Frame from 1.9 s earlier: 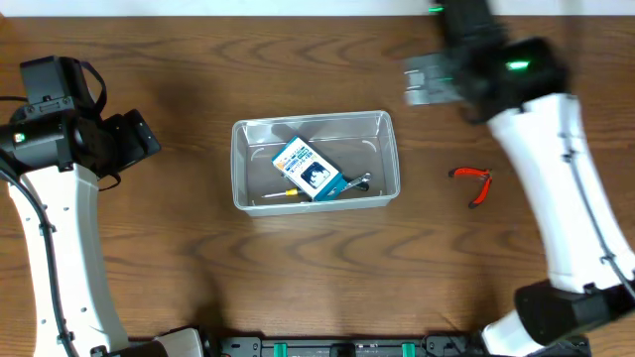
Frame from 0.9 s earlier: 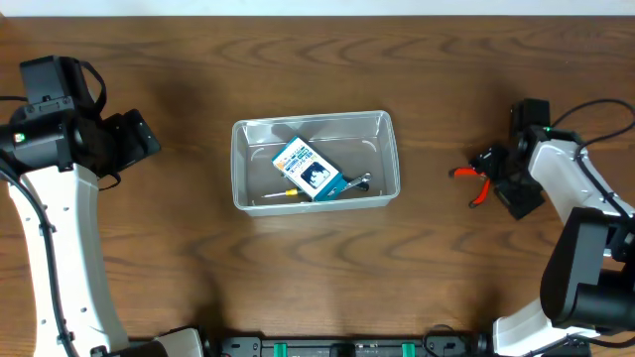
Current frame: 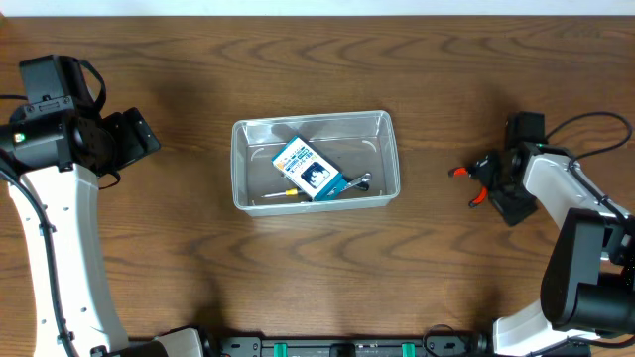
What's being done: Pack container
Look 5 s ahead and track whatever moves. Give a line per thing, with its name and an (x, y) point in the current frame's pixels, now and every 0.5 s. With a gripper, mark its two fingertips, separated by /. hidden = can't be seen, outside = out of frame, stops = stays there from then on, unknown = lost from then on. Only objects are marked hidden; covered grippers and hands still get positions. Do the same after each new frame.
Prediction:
red-handled pliers: (476, 183) (480, 184) (488, 186) (494, 184) (496, 183) (486, 185) (434, 161) (374, 167) (315, 174) stops
robot's left gripper: (90, 165)/(143, 138) (90, 165)/(143, 138) (90, 165)/(143, 138) (90, 165)/(143, 138) (90, 165)/(143, 138) (90, 165)/(143, 138) (91, 167)/(144, 139) (91, 168)/(144, 140) (91, 169)/(144, 141) (89, 161)/(144, 136) (73, 79)/(131, 59)
robot's right gripper: (479, 179)/(506, 214) (486, 189)/(507, 216) (494, 195)/(505, 209) (496, 201)/(501, 207) (497, 203)/(498, 204) (492, 205)/(493, 206) (409, 110)/(410, 110) (332, 141)/(332, 140) (329, 176)/(340, 150) (390, 87)/(436, 60) (481, 23)/(540, 14)

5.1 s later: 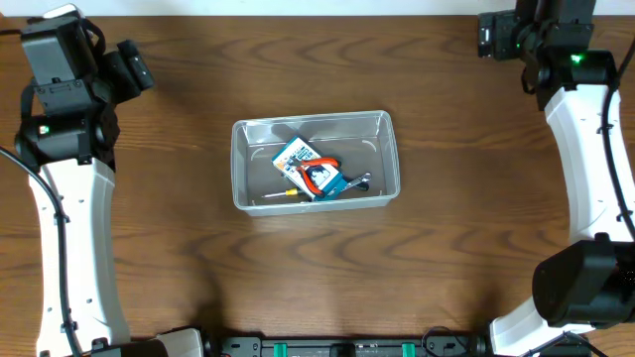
robot's left gripper: (69, 76)/(127, 55) (75, 106)/(132, 84) (91, 175)/(146, 151) (86, 200)/(141, 172) stops
robot's right gripper: (485, 23)/(544, 15) (479, 48)/(534, 45) (489, 120)/(549, 121) (454, 188)/(509, 183) (456, 184)/(511, 179) (456, 183)/(512, 178) (455, 194)/(509, 189) (469, 192)/(524, 192) (466, 199)/(522, 197) stops

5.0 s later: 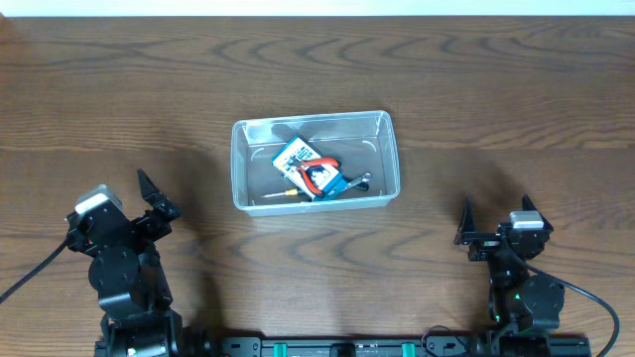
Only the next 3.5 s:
robot's left gripper: (86, 200)/(140, 172) (91, 205)/(145, 178) (149, 198)/(205, 190) (168, 203)/(220, 198) (185, 198)/(238, 205) stops

